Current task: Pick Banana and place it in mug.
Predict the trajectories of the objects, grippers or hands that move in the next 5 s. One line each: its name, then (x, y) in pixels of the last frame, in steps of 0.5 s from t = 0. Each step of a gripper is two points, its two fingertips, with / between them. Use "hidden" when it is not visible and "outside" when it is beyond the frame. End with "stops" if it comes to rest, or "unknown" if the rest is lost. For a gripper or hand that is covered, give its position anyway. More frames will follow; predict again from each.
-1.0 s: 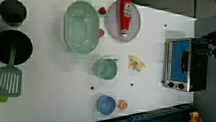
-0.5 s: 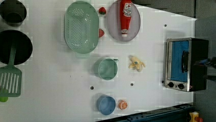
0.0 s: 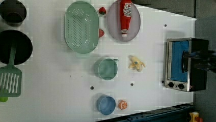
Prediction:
yellow peeled toy banana: (136, 63) (136, 63) (136, 63) (136, 63) (136, 64) (153, 58) (179, 56) (172, 60) (147, 63) (122, 66) (113, 67)
robot gripper: (185, 56)/(195, 66) (158, 58)/(169, 60) (145, 62)/(155, 61) (134, 66)/(142, 63) (135, 67)/(140, 65) (152, 63)/(156, 62) (175, 62)/(179, 61) (168, 65)/(171, 64) (143, 68)/(147, 66) (118, 70)/(122, 68) (125, 67)/(131, 68)

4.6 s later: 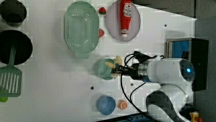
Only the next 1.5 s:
yellow peeled toy banana: (115, 67) (112, 67) (109, 68) (107, 68)
robot gripper: (111, 71)/(115, 69) (130, 65)/(137, 68) (149, 58)/(159, 66) (166, 53)/(179, 65)

